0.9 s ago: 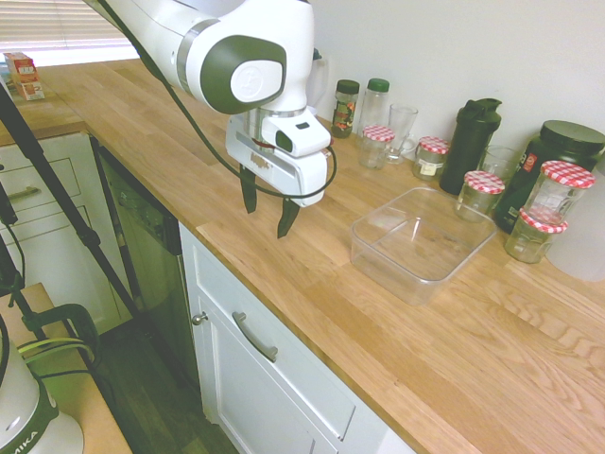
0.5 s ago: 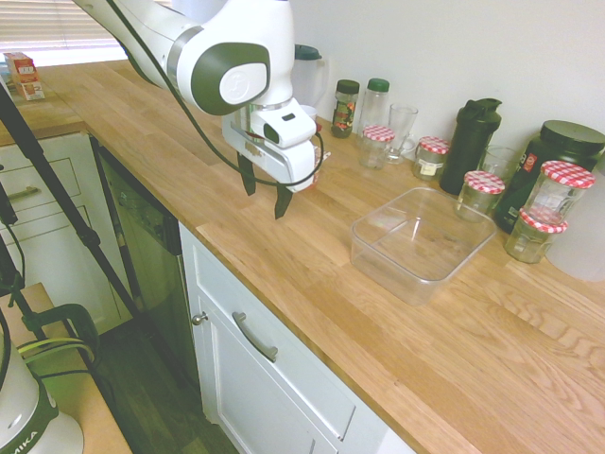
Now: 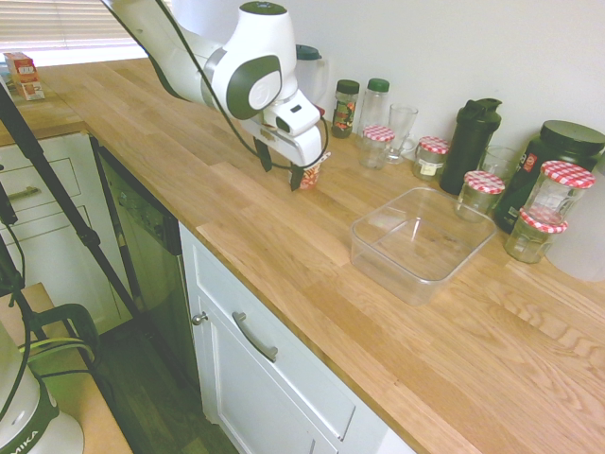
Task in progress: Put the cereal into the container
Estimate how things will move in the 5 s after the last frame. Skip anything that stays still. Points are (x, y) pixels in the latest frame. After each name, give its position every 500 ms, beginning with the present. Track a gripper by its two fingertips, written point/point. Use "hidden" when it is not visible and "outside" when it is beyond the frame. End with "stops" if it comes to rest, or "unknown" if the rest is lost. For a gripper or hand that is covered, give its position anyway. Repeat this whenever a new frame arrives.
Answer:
red and white cereal cup: (304, 168) (304, 167) (304, 165) (305, 163) (305, 161) (306, 157) (315, 138) (371, 164) (412, 200) (417, 236) (412, 237)
gripper: (297, 185)/(271, 167) (307, 181)/(282, 165) (311, 177)/(286, 160) (317, 170)/(291, 157) (316, 168)/(288, 157) (315, 162)/(294, 154) (321, 144)/(300, 133) (386, 157)/(361, 142) (428, 208)/(403, 189) (426, 244)/(403, 226) (421, 245)/(398, 227)

